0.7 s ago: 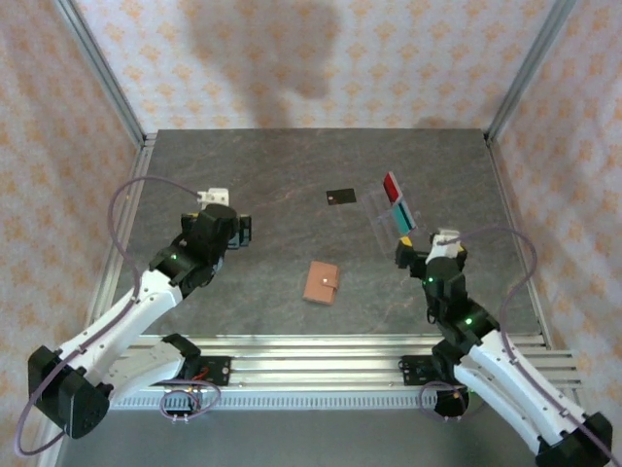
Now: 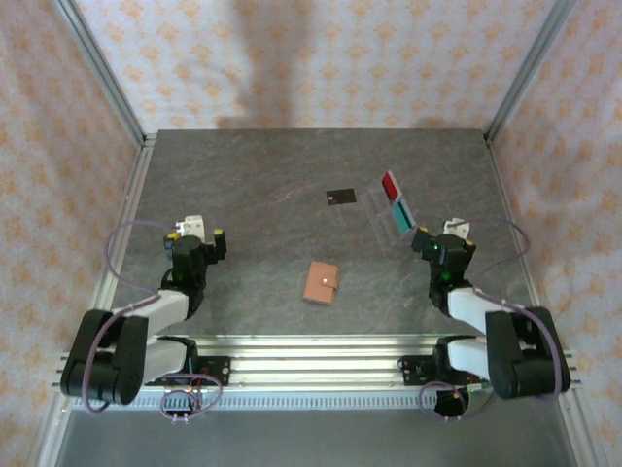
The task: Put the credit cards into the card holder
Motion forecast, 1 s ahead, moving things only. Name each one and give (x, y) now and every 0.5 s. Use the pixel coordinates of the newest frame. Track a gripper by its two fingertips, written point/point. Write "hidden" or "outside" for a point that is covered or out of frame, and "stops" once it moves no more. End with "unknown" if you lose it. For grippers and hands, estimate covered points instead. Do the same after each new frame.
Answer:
clear card stand with red and teal cards: (389, 210) (383, 196) (383, 196)
robot's left gripper: (179, 234)/(215, 232) (186, 221)/(219, 219) (187, 218)/(221, 216)
robot's right gripper: (427, 231)/(460, 241) (423, 212)/(455, 221) (422, 212)/(455, 221)

